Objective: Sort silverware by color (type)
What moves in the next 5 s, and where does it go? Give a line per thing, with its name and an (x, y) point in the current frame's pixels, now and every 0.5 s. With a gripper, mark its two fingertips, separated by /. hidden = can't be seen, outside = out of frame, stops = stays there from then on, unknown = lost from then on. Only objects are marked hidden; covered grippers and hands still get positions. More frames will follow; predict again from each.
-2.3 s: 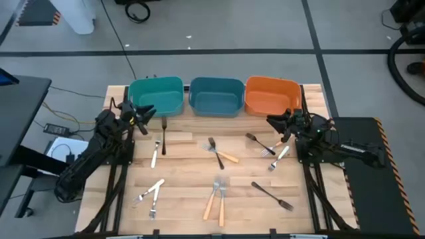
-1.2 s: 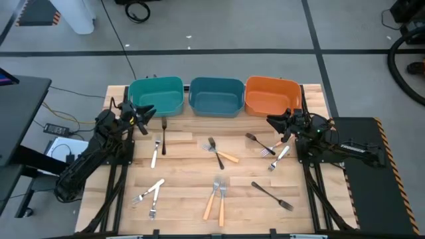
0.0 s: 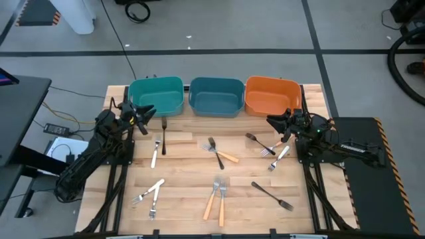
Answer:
robot's left gripper: (154, 106)/(156, 110) (154, 106)/(156, 110) (154, 106)/(156, 110) (152, 103)/(155, 106) (149, 99)/(152, 103) (149, 99)/(152, 102) (146, 95)/(147, 97) (145, 95)/(147, 97) (136, 88)/(137, 90) (132, 76)/(134, 78) (135, 78)/(137, 80)
robot's right gripper: (267, 119)/(267, 116) (267, 119)/(267, 116) (269, 113)/(270, 111) (272, 109)/(273, 106) (273, 108)/(273, 106) (274, 105)/(275, 104) (275, 104)/(275, 103) (274, 105)/(275, 104) (291, 96)/(291, 93) (279, 91)/(281, 87) (265, 119)/(268, 115)

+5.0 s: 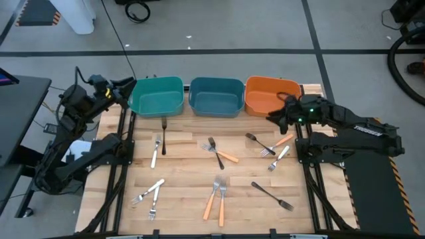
black fork: (260, 144) (260, 144) (260, 144) (260, 144) (261, 145) hidden hidden (273, 97) stops
robot's left gripper: (135, 78)/(137, 80) (143, 78)/(146, 81) (144, 80)/(147, 82) (144, 80)/(147, 82) (145, 81)/(148, 83) (145, 81)/(148, 83) (145, 81)/(148, 83) (151, 91)/(152, 94) (149, 126)/(151, 127) (149, 141)/(153, 142) (152, 148)/(156, 149)
robot's right gripper: (265, 119)/(268, 115) (266, 139)/(269, 135) (258, 144)/(261, 139) (257, 146)/(260, 141) (257, 145)/(258, 144) (257, 121)/(257, 120) (272, 99)/(274, 97) (268, 93)/(270, 90) (265, 84)/(268, 81) stops

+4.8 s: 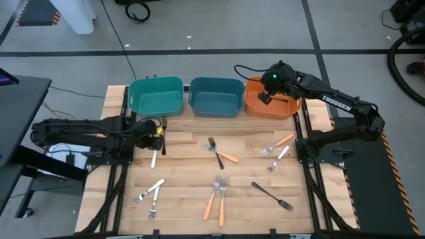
white-handled fork: (155, 154) (155, 154) (155, 154) (153, 154) (152, 136) (151, 116) hidden (151, 96) (154, 102) stops
robot's left gripper: (153, 147)/(158, 147) (155, 150)/(160, 150) (152, 150)/(157, 151) (152, 150)/(154, 151) (161, 148)/(162, 148) (158, 98)/(160, 99) (148, 90)/(149, 91) (152, 93)/(155, 96) (162, 94)/(165, 97) (175, 89)/(178, 93) (175, 88)/(178, 92)
robot's right gripper: (265, 84)/(268, 81) (265, 84)/(268, 81) (265, 85)/(268, 81) (265, 85)/(268, 82) (265, 85)/(268, 82) (264, 83)/(267, 81) (260, 88)/(262, 85) (257, 91)/(259, 88) (246, 112)/(247, 109) (235, 136)/(236, 132) (225, 158)/(226, 153)

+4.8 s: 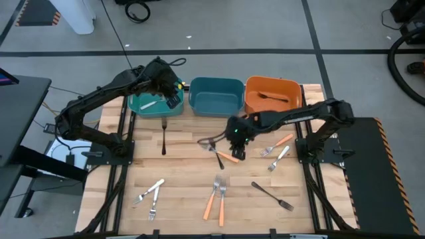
orange-handled fork: (220, 153) (220, 153) (220, 153) (220, 153) (220, 153) (220, 153) (220, 153) (222, 153) (230, 147) (222, 115) (217, 86)
black fork: (216, 153) (216, 153) (216, 153) (216, 153) (216, 153) (216, 153) (216, 153) (217, 153) (228, 151) stops
robot's left gripper: (175, 88)/(178, 92) (175, 88)/(178, 92) (173, 96)/(176, 100) (167, 111)/(169, 116) (169, 117)/(171, 121) (170, 116)/(172, 121) (171, 116)/(173, 121) (171, 116)/(173, 121) (171, 116)/(173, 121) (175, 106)/(177, 111) (180, 94)/(183, 99)
robot's right gripper: (230, 151)/(230, 146) (224, 161)/(225, 155) (223, 159)/(225, 153) (223, 158)/(225, 152) (227, 158)/(229, 152) (226, 159)/(228, 153) (227, 159)/(229, 155) (228, 159)/(229, 157) (231, 150)/(232, 147) (225, 120)/(227, 118) (220, 93)/(221, 92)

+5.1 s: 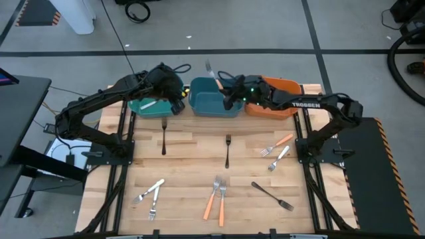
orange-handled fork: (216, 80) (218, 84) (220, 95) (217, 98) stops
robot's left gripper: (181, 93)/(184, 97) (189, 83)/(193, 86) (187, 86)/(191, 89) (187, 87)/(190, 90) (177, 110)/(181, 113) (166, 146)/(170, 149) (153, 170)/(156, 174) (144, 184)/(148, 188) (146, 186)/(149, 190) stops
robot's right gripper: (221, 89)/(222, 87) (220, 92)/(221, 90) (225, 99)/(226, 95) (225, 95)/(226, 91) (228, 85)/(230, 81) (237, 82)/(239, 78) (235, 95)/(237, 91) (226, 117)/(228, 112) (225, 128)/(227, 123) stops

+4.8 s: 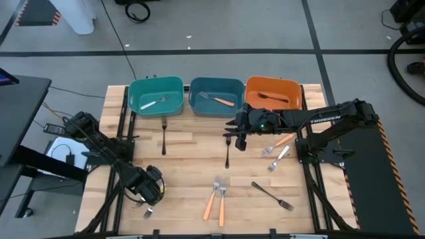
white-handled fork: (149, 193) (149, 188) (166, 177) (185, 149) (198, 113) (179, 86) (168, 90) (161, 97) (164, 106) stops
robot's left gripper: (147, 187)/(151, 190) (148, 189)/(150, 190) (158, 188)/(160, 189) (185, 149)/(187, 150) (198, 114)/(199, 114) (178, 86)/(180, 87) (156, 87)/(157, 89) (156, 95)/(158, 98) (157, 100)/(159, 103) (165, 109)/(167, 112) (166, 110)/(168, 113)
robot's right gripper: (225, 129)/(226, 124) (225, 129)/(226, 124) (225, 120)/(226, 115) (232, 94)/(234, 89) (243, 79)/(245, 75) (236, 83)/(238, 79) (235, 83)/(238, 80) (235, 83)/(238, 80) (233, 89)/(235, 86) (235, 116)/(238, 114) (230, 143)/(234, 141)

